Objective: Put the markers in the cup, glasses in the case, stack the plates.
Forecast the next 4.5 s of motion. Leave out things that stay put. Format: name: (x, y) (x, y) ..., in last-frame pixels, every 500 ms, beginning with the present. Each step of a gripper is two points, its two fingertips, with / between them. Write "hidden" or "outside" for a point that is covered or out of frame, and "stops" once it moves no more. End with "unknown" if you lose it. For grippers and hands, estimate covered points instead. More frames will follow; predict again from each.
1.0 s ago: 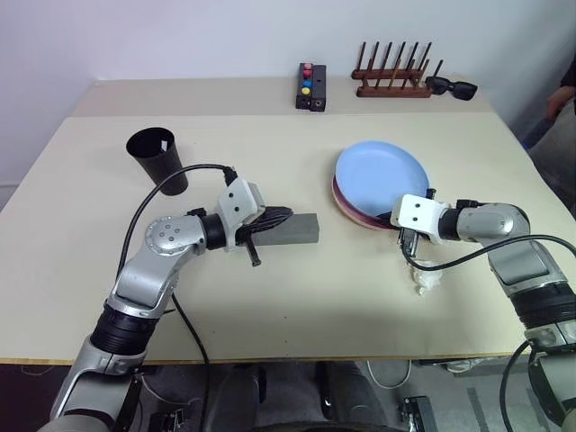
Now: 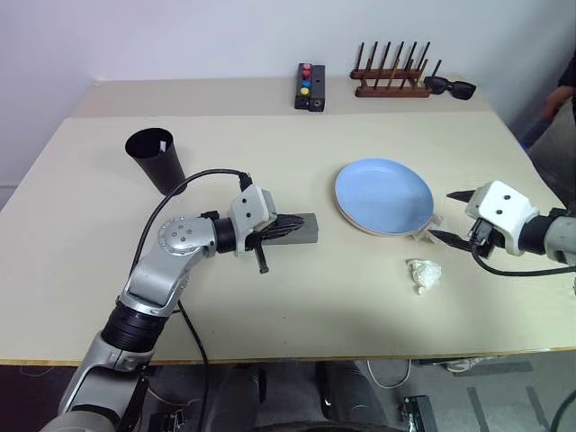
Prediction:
crumpled white tissue: (429, 229) (429, 229) (424, 223) (399, 197) (419, 212) stops
crumpled white tissue: (425, 274) (425, 274) (425, 274) (425, 274) (425, 274) (425, 274) (430, 257) (396, 205) (381, 205) (381, 205)
left gripper: (304, 221)/(302, 218) (303, 223)/(301, 220) (302, 224)/(300, 222) (295, 222)/(293, 219) (289, 221)/(287, 219) (294, 225)/(292, 222) (291, 223)/(289, 220) (286, 222)/(284, 220) (282, 220)/(280, 217) (220, 224)/(218, 222)
right gripper: (428, 230)/(446, 195) (426, 236)/(448, 211) (425, 229)/(436, 221) (393, 203)/(406, 190) (416, 218)/(441, 193) (406, 280)/(428, 259) (424, 258)/(435, 250) (392, 210)/(402, 201) (392, 208)/(412, 187) (444, 249)/(466, 229)

